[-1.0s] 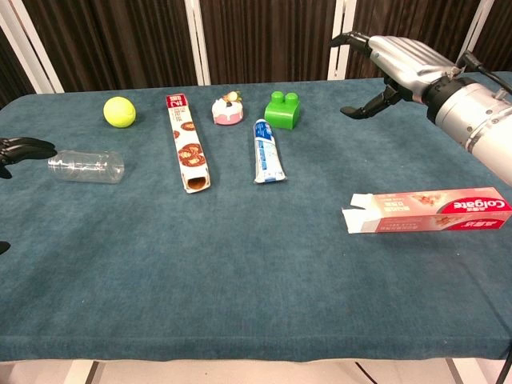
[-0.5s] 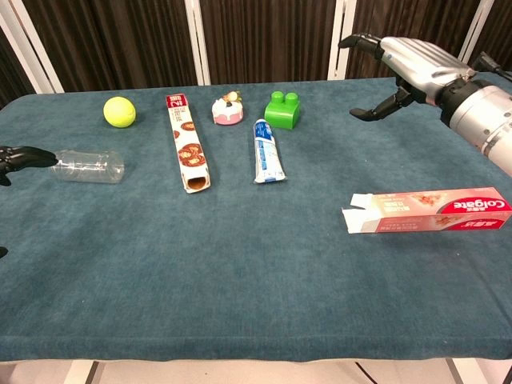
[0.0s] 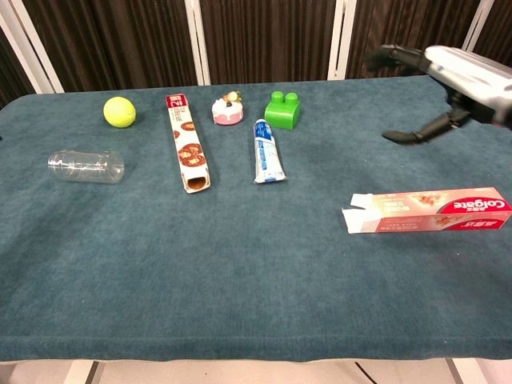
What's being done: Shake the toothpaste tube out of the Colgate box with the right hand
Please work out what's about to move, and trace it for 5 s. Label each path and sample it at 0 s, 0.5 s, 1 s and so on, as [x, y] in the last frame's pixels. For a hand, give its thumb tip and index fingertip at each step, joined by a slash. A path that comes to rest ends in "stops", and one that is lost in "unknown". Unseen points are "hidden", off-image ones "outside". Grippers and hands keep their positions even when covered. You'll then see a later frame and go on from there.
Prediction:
pink Colgate box: [432, 210] [432, 210] [432, 210] [432, 210] [433, 209] [435, 196] [446, 161] [466, 151] [490, 112] [500, 80] [463, 151]
pink toothpaste tube: hidden hidden hidden hidden hidden hidden hidden hidden [383, 199] [387, 231] [387, 231]
right robot hand: [383, 134]/[366, 61] [447, 199]/[408, 137] [454, 221]/[421, 173] [450, 226]/[426, 187] [451, 227]/[435, 192] [454, 213]/[443, 181] [469, 174]/[453, 142] [500, 152]/[472, 122] [510, 122]/[492, 91] outside [491, 168]/[477, 131]

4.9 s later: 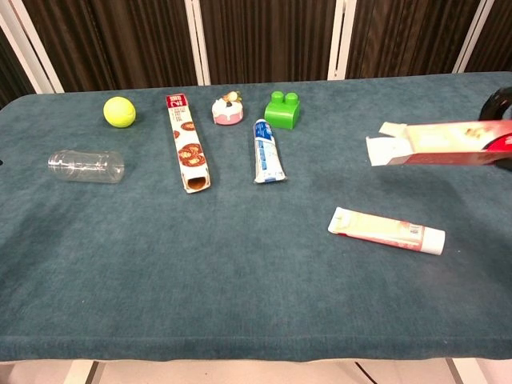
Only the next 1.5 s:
pink Colgate box: [466, 143] [448, 184] [444, 192] [444, 192]
right robot hand: [493, 162]/[482, 126] [483, 192]/[460, 150] outside outside

